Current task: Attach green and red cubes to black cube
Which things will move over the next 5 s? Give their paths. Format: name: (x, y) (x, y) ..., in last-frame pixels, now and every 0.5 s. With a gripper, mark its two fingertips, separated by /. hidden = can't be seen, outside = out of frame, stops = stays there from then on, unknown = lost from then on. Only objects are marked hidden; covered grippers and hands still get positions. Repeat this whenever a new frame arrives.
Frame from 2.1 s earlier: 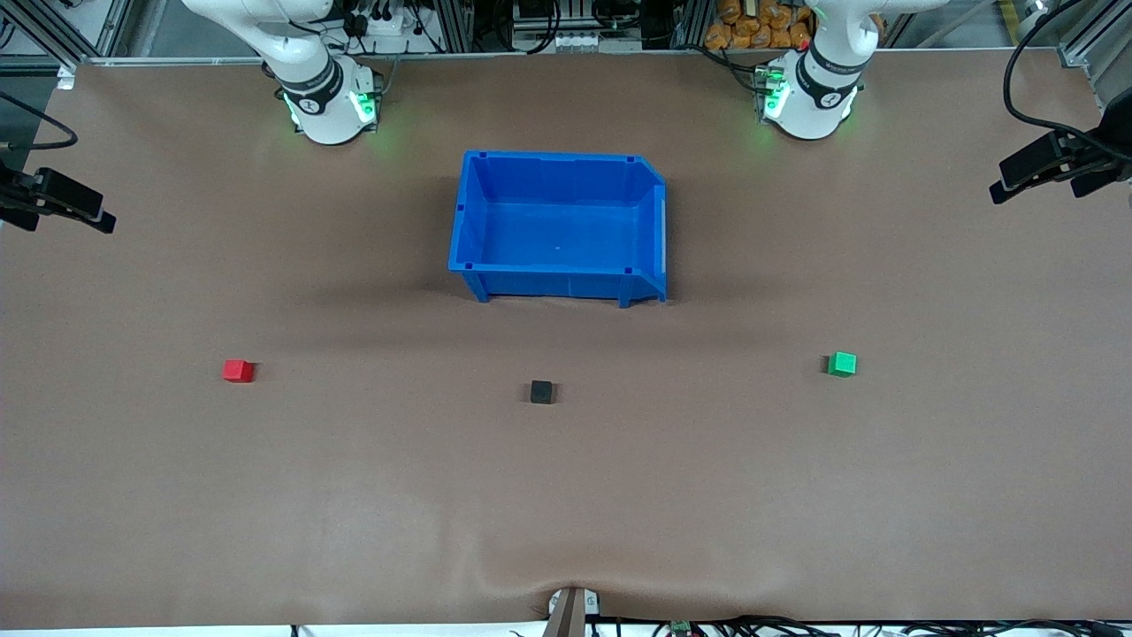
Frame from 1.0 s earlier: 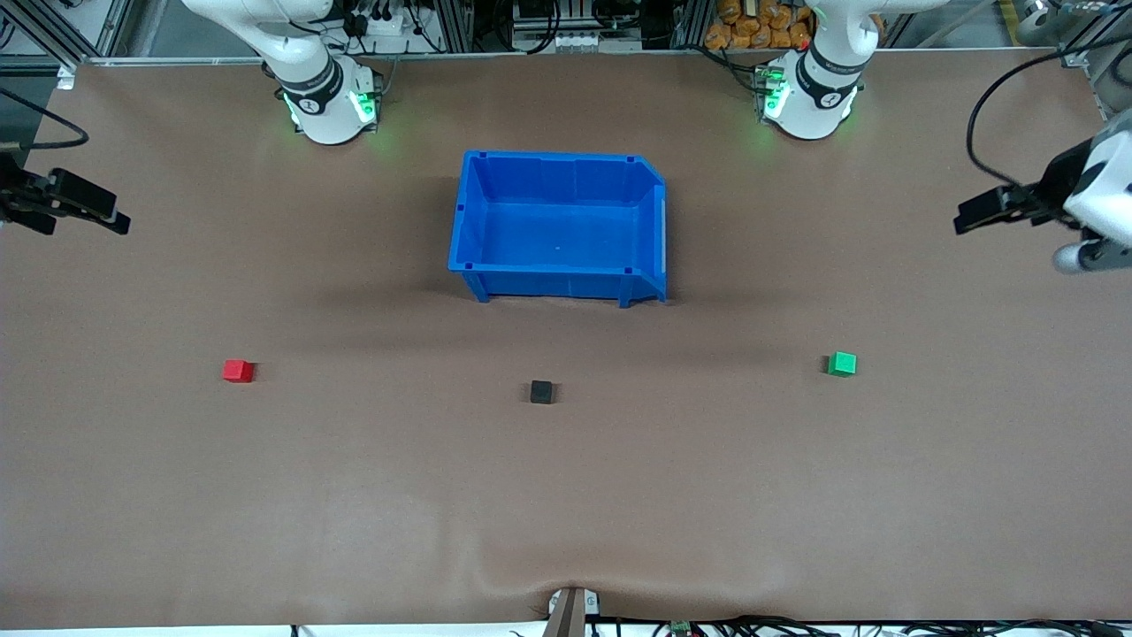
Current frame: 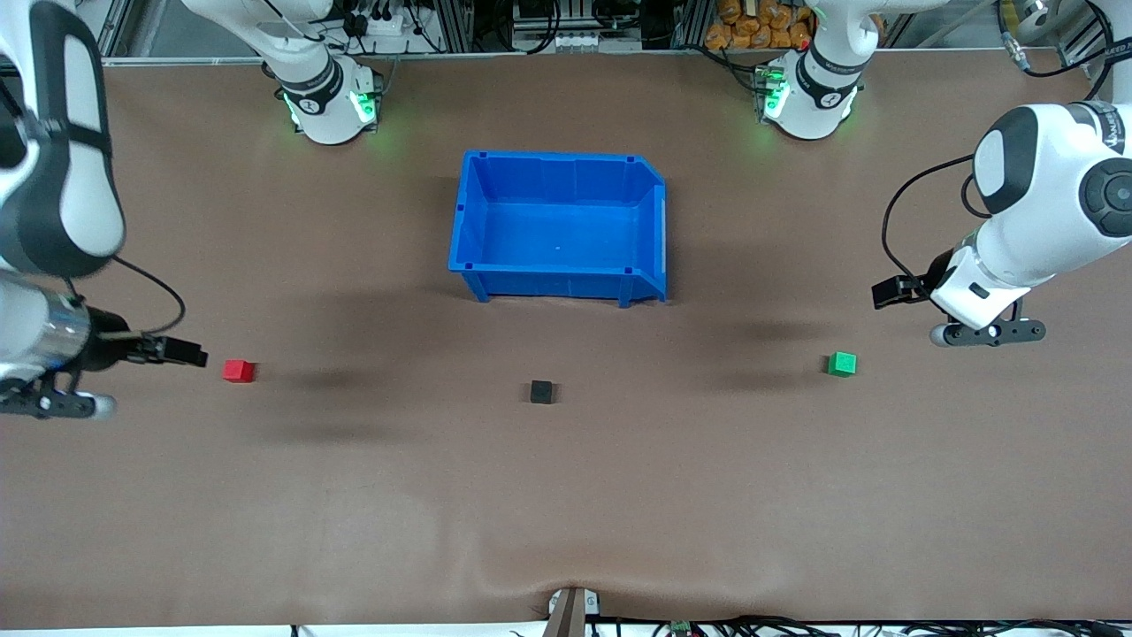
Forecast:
red cube: (239, 372) (239, 372) (239, 372) (239, 372) (239, 372) (239, 372) (239, 372) (224, 388) (210, 404) (235, 418) (289, 430)
robot's left gripper: (881, 308)/(939, 304) (870, 310)/(926, 308) (860, 316)/(915, 315) (842, 323)/(896, 324) (836, 344)/(888, 347) (829, 355)/(880, 360) (833, 356)/(883, 360) (836, 362)/(876, 366) (831, 369)/(866, 371) (837, 371)/(858, 372) (830, 383)/(850, 383)
robot's right gripper: (148, 357)/(203, 360) (185, 363)/(228, 372) (216, 376)/(258, 379) (215, 367)/(258, 368) (211, 364)/(255, 364) (222, 362)/(254, 362) (227, 363)/(250, 363) (220, 372)/(240, 369) (199, 394)/(219, 385) (200, 425)/(218, 409) (272, 440)/(284, 420)

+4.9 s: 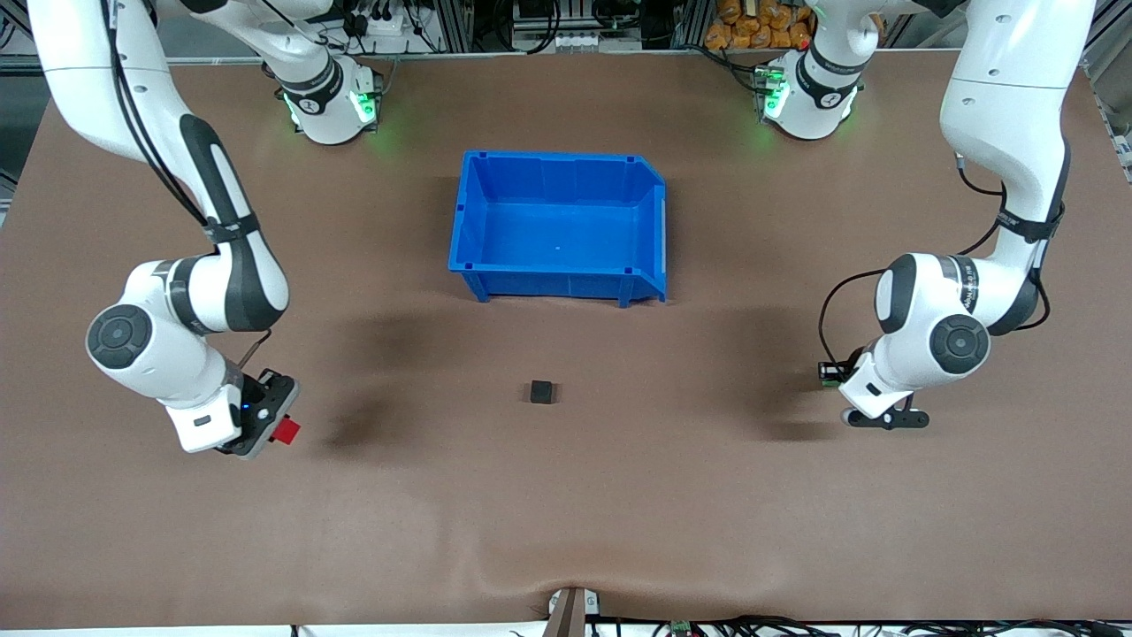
red cube: (283, 430) (325, 432) hidden hidden hidden hidden hidden hidden (524, 386) stops
green cube: (837, 377) (815, 386) (782, 393) (746, 401) (704, 407) (672, 411) (673, 416) (674, 421) (677, 423) (650, 411) (606, 415)
robot's left gripper: (830, 381)/(850, 381) (814, 397)/(834, 391) (780, 403)/(797, 392) (748, 410)/(762, 395) (703, 417)/(713, 398) (672, 423)/(679, 404) (671, 425)/(678, 406) (676, 433)/(682, 413) (679, 436)/(686, 415) (656, 424)/(661, 403) (610, 423)/(611, 403)
robot's right gripper: (268, 438)/(281, 418) (310, 443)/(318, 421) (418, 411)/(419, 390) (454, 415)/(457, 394) (490, 395)/(495, 376) (508, 385)/(513, 366) (512, 391)/(517, 372) (510, 403)/(518, 371) (477, 406)/(489, 361) (373, 412)/(404, 365) (215, 403)/(271, 364)

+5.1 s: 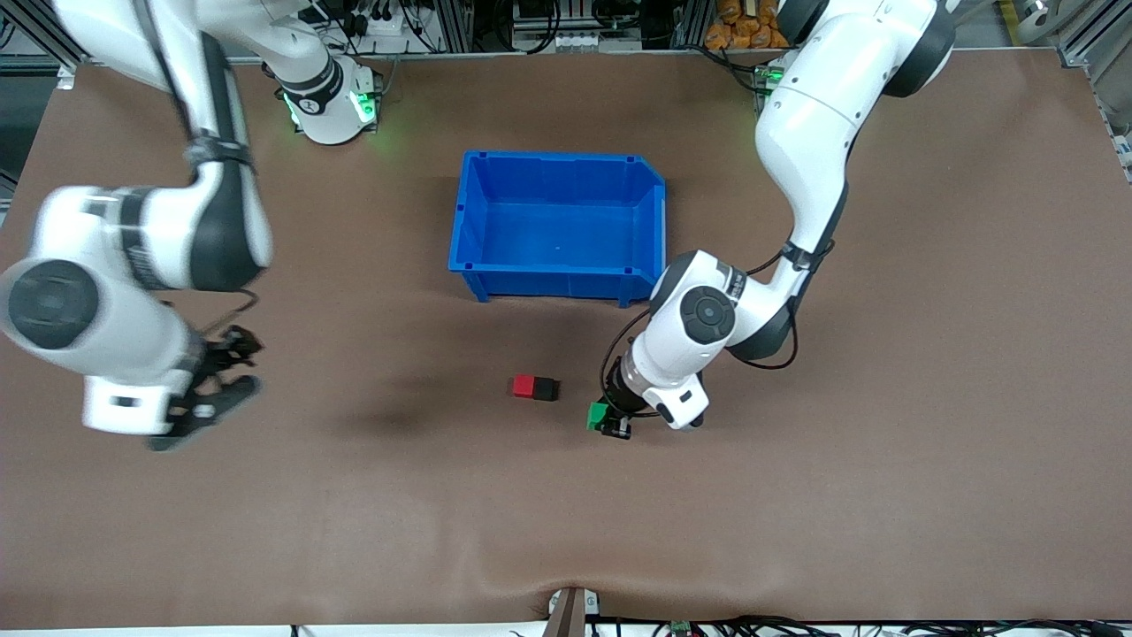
green cube: (600, 416) (577, 403) (570, 393) (567, 387) stops
robot's left gripper: (604, 425)/(606, 404) (580, 412)/(583, 393) (573, 401)/(576, 383) (573, 395)/(577, 377) (566, 389)/(569, 370) (562, 386)/(564, 367) (570, 386)/(570, 367) (580, 406)/(582, 365) (698, 422)/(717, 368) (861, 405)/(892, 354) (943, 333)/(994, 297)
robot's right gripper: (191, 400)/(249, 362) (78, 366)/(148, 343) (107, 316)/(174, 305) (110, 261)/(175, 256) (59, 231)/(131, 230) (44, 226)/(116, 227) (71, 229)/(139, 226) (74, 226)/(142, 223) (69, 216)/(137, 213) (66, 210)/(134, 207) (55, 191)/(124, 189)

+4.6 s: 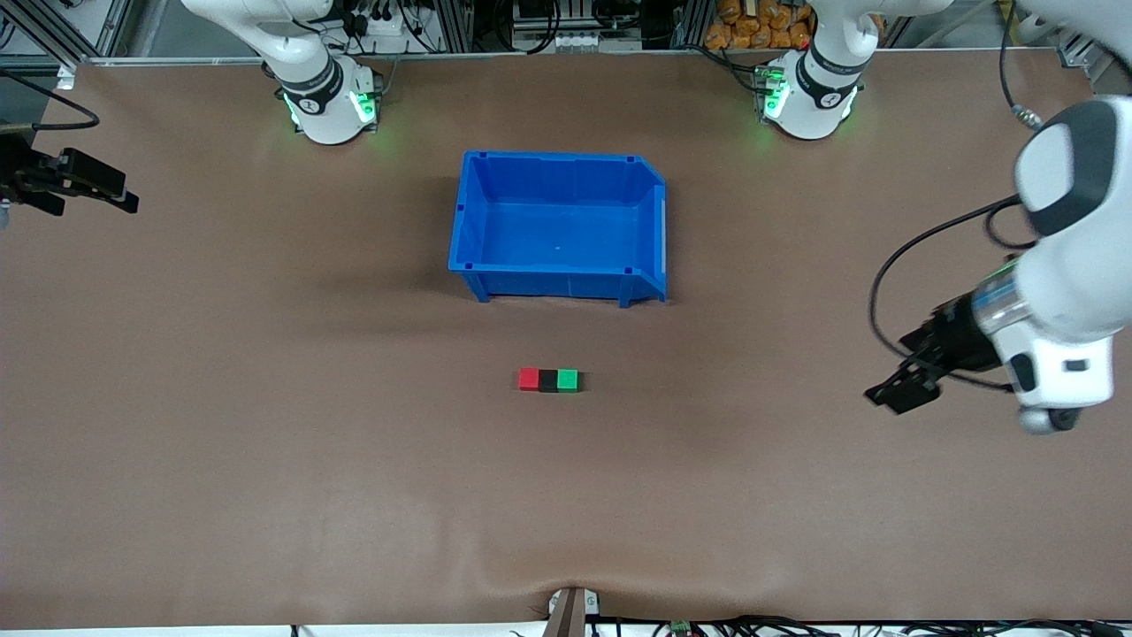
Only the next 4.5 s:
robot's left gripper: (877, 397)/(910, 347) (942, 324)/(995, 290) (987, 248)/(1051, 226) (1009, 195)/(1078, 178) (1005, 177)/(1075, 161) (996, 175)/(1065, 159) (1003, 177)/(1075, 159) (962, 192)/(1034, 178) (944, 203)/(1019, 191) (961, 196)/(1039, 190)
robot's right gripper: (66, 209)/(134, 206) (52, 189)/(122, 187) stops

